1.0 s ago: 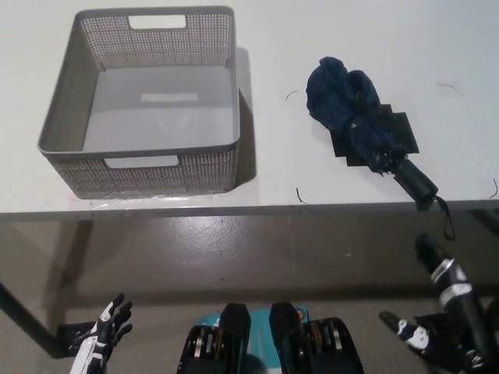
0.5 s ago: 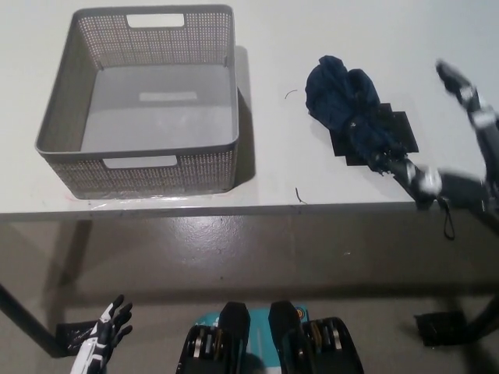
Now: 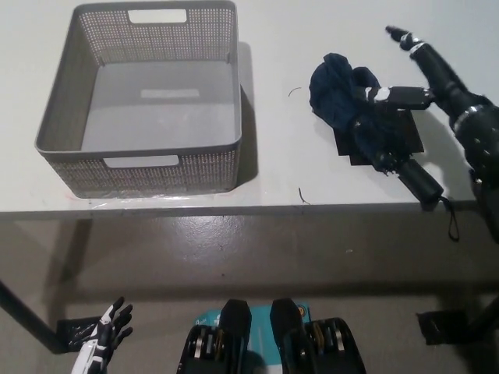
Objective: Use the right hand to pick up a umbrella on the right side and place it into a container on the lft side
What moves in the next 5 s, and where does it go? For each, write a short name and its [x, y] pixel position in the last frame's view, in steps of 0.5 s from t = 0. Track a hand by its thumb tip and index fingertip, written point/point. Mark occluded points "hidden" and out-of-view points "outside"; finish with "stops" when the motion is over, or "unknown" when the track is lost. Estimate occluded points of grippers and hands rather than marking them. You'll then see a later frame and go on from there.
folded navy umbrella: [367, 129] [367, 129] [347, 136] [368, 132] [381, 91] [300, 29] [152, 36] [133, 88] [165, 125] stops
left robot hand: [109, 321]/[122, 298] [108, 319]/[122, 296] [111, 318]/[129, 291] [110, 311]/[129, 284] [110, 311]/[130, 284] [109, 318]/[129, 291] [111, 325]/[132, 299] [116, 323]/[138, 296] [119, 319]/[143, 293] [120, 321]/[143, 295] [119, 326]/[143, 299]
right robot hand: [356, 93]/[388, 29] [349, 131]/[377, 84] [318, 144]/[346, 110] [337, 143]/[361, 113] [352, 104]/[375, 73] [264, 41]/[288, 19] [117, 52]/[134, 19] [101, 106]/[107, 53] [142, 128]/[157, 61] [144, 22]/[186, 0] [200, 64]/[242, 0]

